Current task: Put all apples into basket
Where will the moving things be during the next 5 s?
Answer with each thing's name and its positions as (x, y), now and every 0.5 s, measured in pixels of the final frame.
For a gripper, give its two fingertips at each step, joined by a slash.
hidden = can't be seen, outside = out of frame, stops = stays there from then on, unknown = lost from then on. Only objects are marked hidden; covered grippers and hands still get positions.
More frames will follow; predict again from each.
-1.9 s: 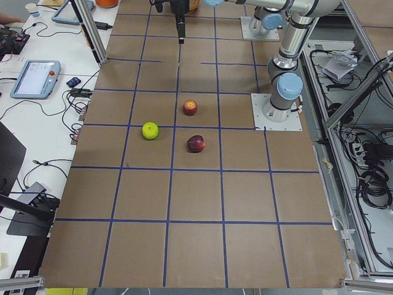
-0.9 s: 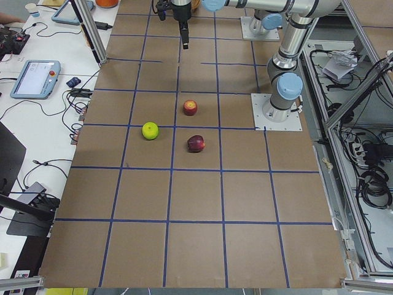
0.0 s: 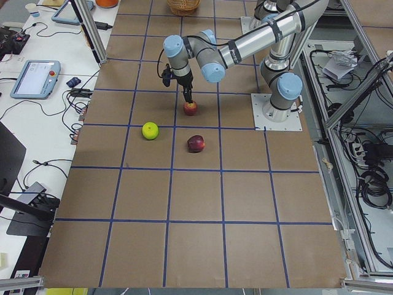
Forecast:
red-yellow apple: (190, 108) (190, 108) (190, 106) (185, 94) (182, 76) (180, 60) (180, 59) (179, 58) (179, 58) (179, 58) (178, 55)
robot's left gripper: (191, 103)/(191, 89) (193, 111)/(193, 97) (192, 114)/(192, 101) (189, 105)/(189, 95) (184, 72)/(183, 62) (183, 64)/(182, 54) (180, 63)/(179, 51) (169, 75)/(169, 62) (171, 105)/(171, 91) (177, 133)/(177, 118) (188, 145)/(186, 130)
robot's right gripper: outside outside outside outside outside outside outside (183, 1)/outside (174, 39)/(176, 30) (175, 57)/(177, 48) (177, 63)/(179, 53)

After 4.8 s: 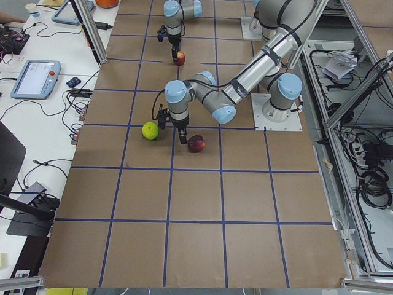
red-yellow apple: (179, 58) (177, 48) (176, 35) (174, 1) hidden hidden hidden hidden hidden hidden hidden
dark red apple: (196, 144) (196, 143) (195, 143) (194, 141) (183, 120) (171, 80) (169, 58) stops
robot's left gripper: (184, 143)/(182, 128) (194, 147)/(191, 132) (198, 148)/(196, 133) (198, 146)/(196, 134) (186, 128)/(186, 115) (173, 85)/(172, 74) (172, 60)/(170, 49) (175, 61)/(174, 50) (171, 61)/(170, 48) (163, 79)/(163, 64) (150, 104)/(153, 89)
robot's right gripper: (176, 62)/(178, 52) (177, 63)/(178, 55) (175, 41)/(176, 34) (174, 4)/outside outside outside outside outside (174, 13)/(176, 6) (171, 33)/(173, 25) (169, 54)/(172, 46)

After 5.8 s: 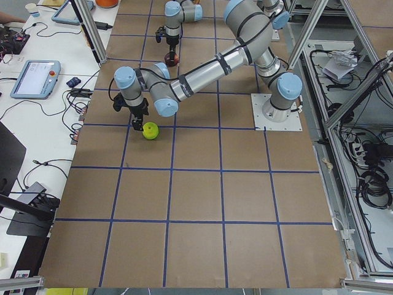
dark red apple: (172, 59) (172, 40) (171, 23) hidden hidden hidden hidden hidden hidden hidden hidden
green apple: (150, 131) (150, 131) (150, 130) (148, 125) (155, 90) (162, 55) (167, 56) (171, 57) stops
robot's left gripper: (143, 132)/(148, 117) (147, 136)/(151, 121) (150, 137)/(153, 122) (148, 132)/(150, 119) (151, 87)/(151, 76) (165, 59)/(164, 50) (174, 62)/(173, 52) (171, 61)/(169, 50) (164, 62)/(163, 49) (176, 53)/(176, 40) (182, 43)/(182, 30)
robot's right gripper: (173, 65)/(174, 56) (173, 58)/(173, 51) (174, 26)/(175, 19) (185, 6)/outside outside outside outside (183, 13)/(180, 7) (175, 28)/(176, 21) (173, 47)/(176, 39) (174, 57)/(176, 48)

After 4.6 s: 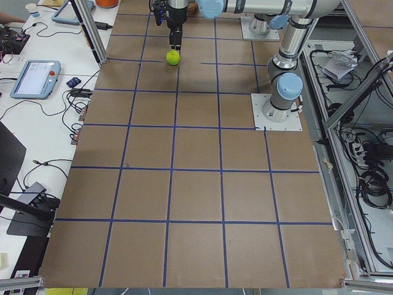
green apple: (173, 58) (173, 58) (173, 58) (172, 56) hidden hidden hidden hidden (176, 4) stops
robot's left gripper: (178, 50)/(178, 37) (183, 43)/(182, 30) (188, 45)/(188, 32) stops
robot's right gripper: (173, 49)/(176, 40) (173, 57)/(176, 48) (172, 62)/(174, 53) (172, 62)/(174, 54) (172, 40)/(173, 31) (180, 7)/outside outside outside outside outside outside

